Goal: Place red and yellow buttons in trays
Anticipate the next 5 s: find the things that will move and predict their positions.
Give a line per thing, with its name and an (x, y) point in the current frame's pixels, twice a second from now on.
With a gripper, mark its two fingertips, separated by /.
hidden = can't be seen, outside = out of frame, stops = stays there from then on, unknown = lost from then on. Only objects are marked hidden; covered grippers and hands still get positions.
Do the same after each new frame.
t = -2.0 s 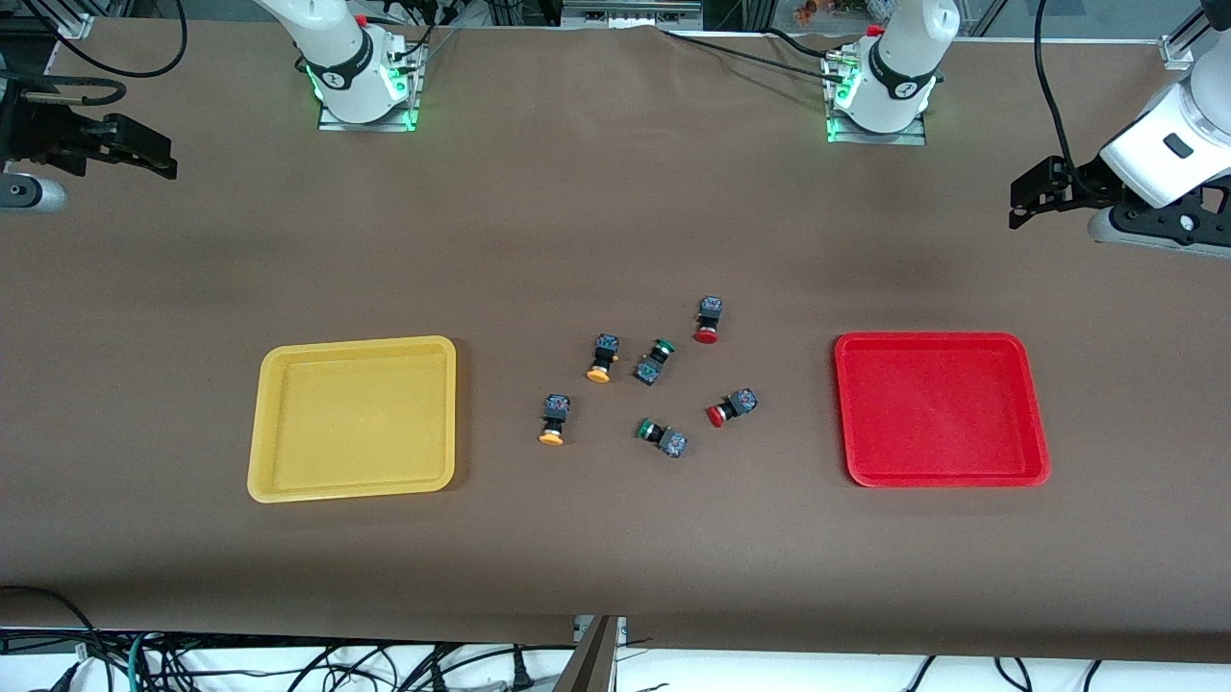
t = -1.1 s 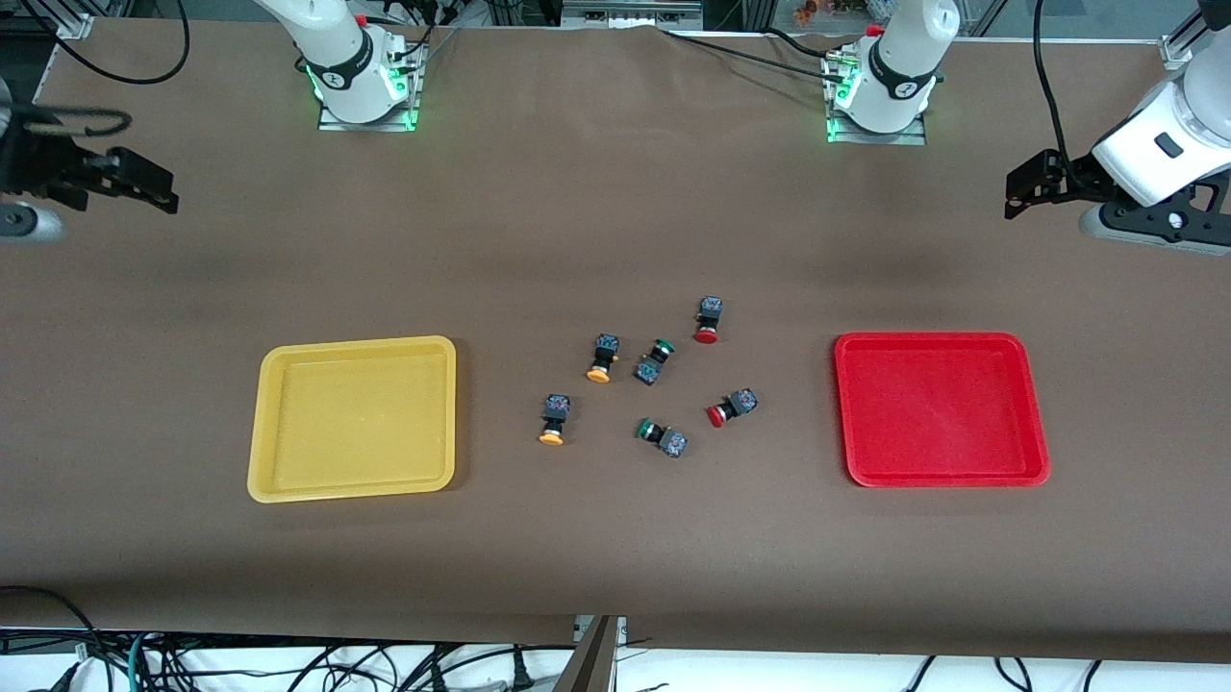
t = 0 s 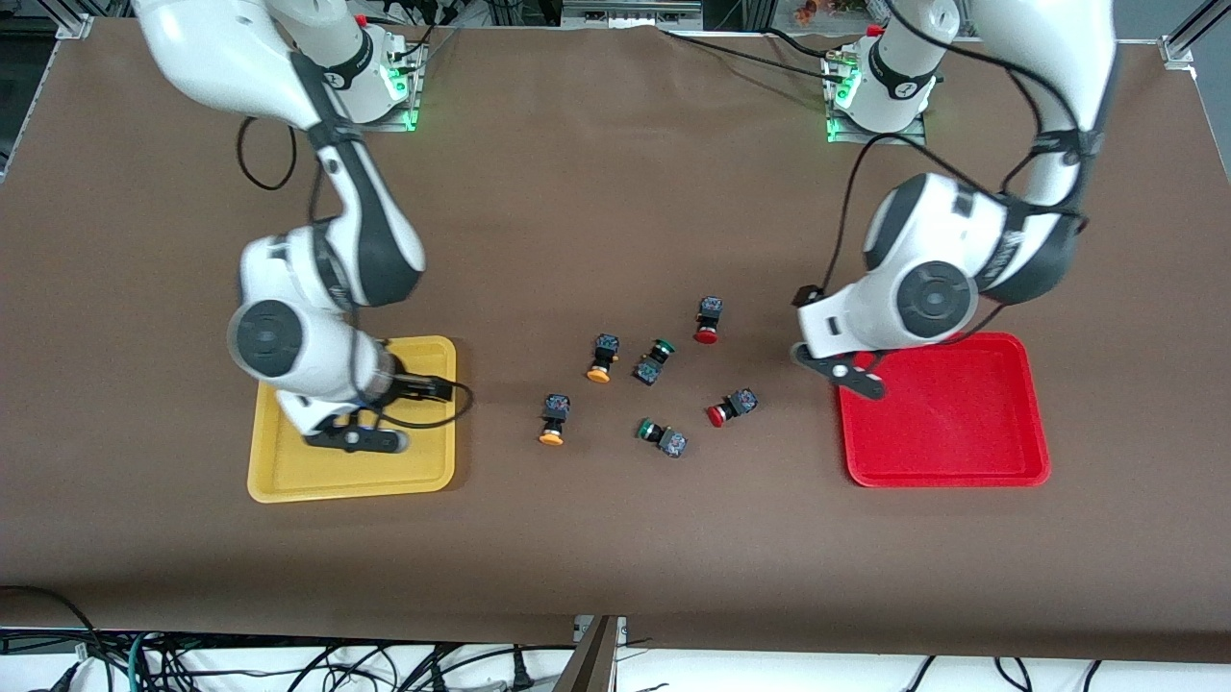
yellow push button: (554, 419) (554, 419) (554, 419) (554, 419) (551, 419) (522, 421) (373, 421) (314, 405) stops
red push button: (731, 406) (731, 406) (731, 406) (731, 406) (739, 404) (791, 398) hidden (912, 402) hidden (912, 402) (912, 402)
robot's left gripper: (805, 310)/(856, 337) (714, 347)/(758, 382) (717, 369)/(751, 410) (720, 379)/(751, 419) (732, 394)/(746, 413) (803, 374)/(818, 393) (904, 377)/(919, 396) (900, 383)/(918, 417) (818, 356)/(853, 395) (714, 325)/(762, 344) (679, 290)/(723, 308)
robot's right gripper: (386, 392)/(442, 397) (486, 399)/(537, 411) (517, 406)/(565, 416) (529, 413)/(574, 422) (538, 416)/(569, 422) (500, 426)/(522, 428) (358, 420)/(381, 419) (299, 403)/(321, 405) (300, 402)/(343, 406) (447, 371)/(496, 386) (544, 352)/(590, 372)

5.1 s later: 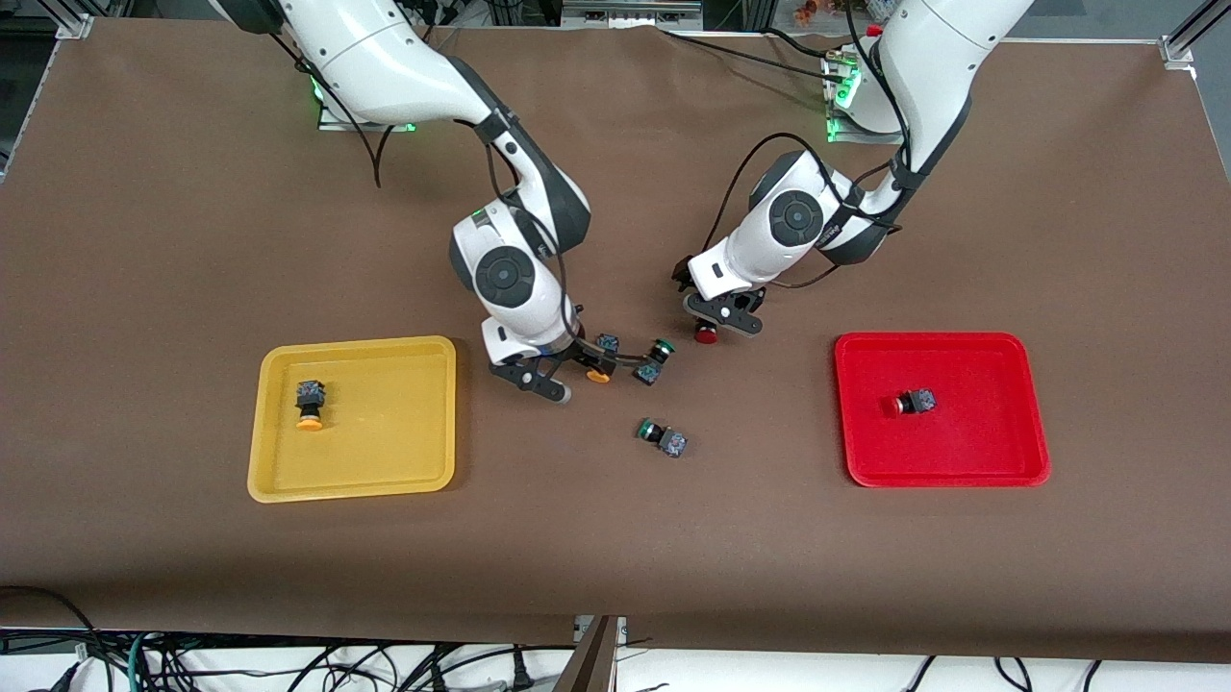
yellow push button: (602, 358) (602, 358) (604, 358) (588, 375) (483, 403) (389, 408) (377, 406) stops
red push button: (708, 319) (713, 321) (780, 348) hidden (949, 418) (966, 421) stops
robot's left gripper: (678, 289)/(722, 307) (693, 301)/(713, 310) (759, 318)/(780, 328) (888, 365)/(907, 382) (963, 400)/(979, 420) (952, 391)/(984, 430) (950, 344)/(995, 391) (979, 283)/(1044, 328) (1013, 267)/(1094, 280) (1003, 236)/(1080, 241) (1001, 236)/(1078, 241)
robot's right gripper: (553, 351)/(598, 371) (575, 344)/(619, 361) (592, 337)/(627, 349) (585, 357)/(605, 364) (467, 387)/(489, 390) (370, 393)/(392, 393) (344, 396)/(388, 396) (265, 369)/(326, 363) (164, 280)/(239, 270) (74, 179)/(163, 171) (106, 158)/(193, 153)

